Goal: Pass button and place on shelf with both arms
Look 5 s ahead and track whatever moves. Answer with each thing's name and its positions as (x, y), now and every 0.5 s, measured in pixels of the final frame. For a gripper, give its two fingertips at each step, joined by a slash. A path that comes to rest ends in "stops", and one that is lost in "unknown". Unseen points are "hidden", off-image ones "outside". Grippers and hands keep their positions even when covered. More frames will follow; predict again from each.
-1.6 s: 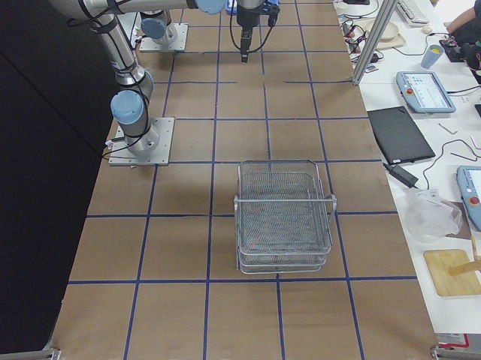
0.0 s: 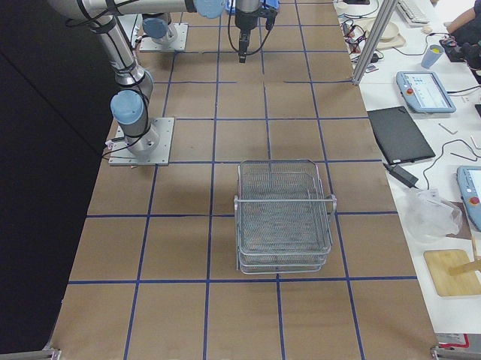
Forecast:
robot's left gripper: outside outside outside outside outside outside outside outside outside outside (255, 5)/(254, 1)
robot's right gripper: (245, 48)/(242, 62) (245, 48)/(242, 63) (245, 49)/(242, 63) (245, 49)/(242, 63) (245, 49)/(243, 64) (245, 49)/(242, 64) (244, 50)/(241, 64) (244, 50)/(241, 65) (247, 51)/(242, 66) (259, 43)/(245, 59) (270, 24)/(250, 34)

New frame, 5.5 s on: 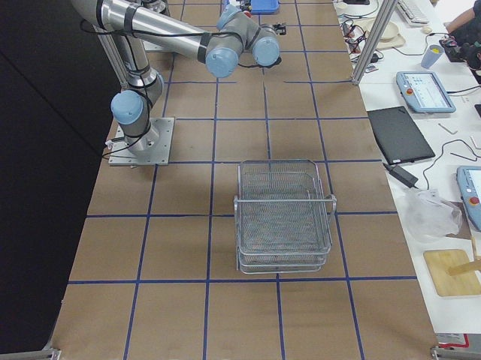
robot's right gripper: (277, 26)/(254, 30) (272, 27)/(250, 28) (261, 18)/(239, 18) (257, 16)/(235, 17) (256, 12)/(234, 13) (257, 13)/(235, 14) (256, 11)/(234, 12) (256, 12)/(235, 13) (256, 12)/(234, 13) (255, 13)/(235, 13) (250, 12)/(240, 12)

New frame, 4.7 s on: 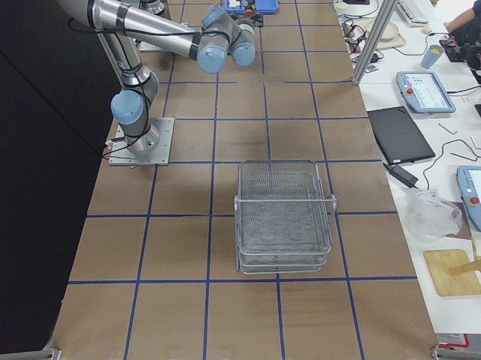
red push button: (248, 12) (245, 12) hidden hidden hidden hidden (260, 105) (268, 127) (277, 149) (286, 170) (285, 174)
robot's left gripper: (253, 10)/(251, 3) (253, 10)/(251, 3) (253, 11)/(251, 4) (254, 13)/outside (255, 15)/outside (263, 19)/(266, 10) outside outside outside outside outside
robot's right gripper: (254, 12)/(235, 13) (250, 11)/(241, 12) (251, 11)/(241, 11) (251, 12)/(242, 12) (255, 22)/(245, 23) (254, 52)/(247, 59) (261, 100)/(260, 109) (276, 137)/(278, 145) (283, 160)/(286, 168) (285, 167)/(287, 175) (282, 168)/(285, 183)

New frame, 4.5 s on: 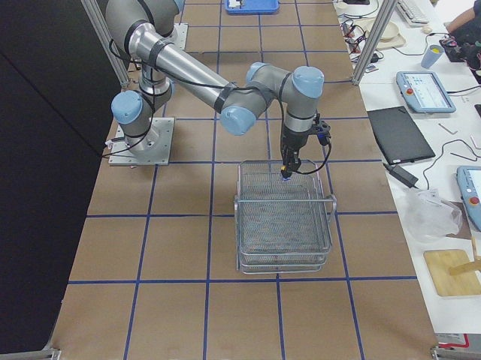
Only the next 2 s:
robot's right gripper: (285, 167)/(287, 175) (282, 168)/(284, 184) (273, 152)/(276, 172) (275, 104)/(276, 123) (266, 63)/(265, 78)

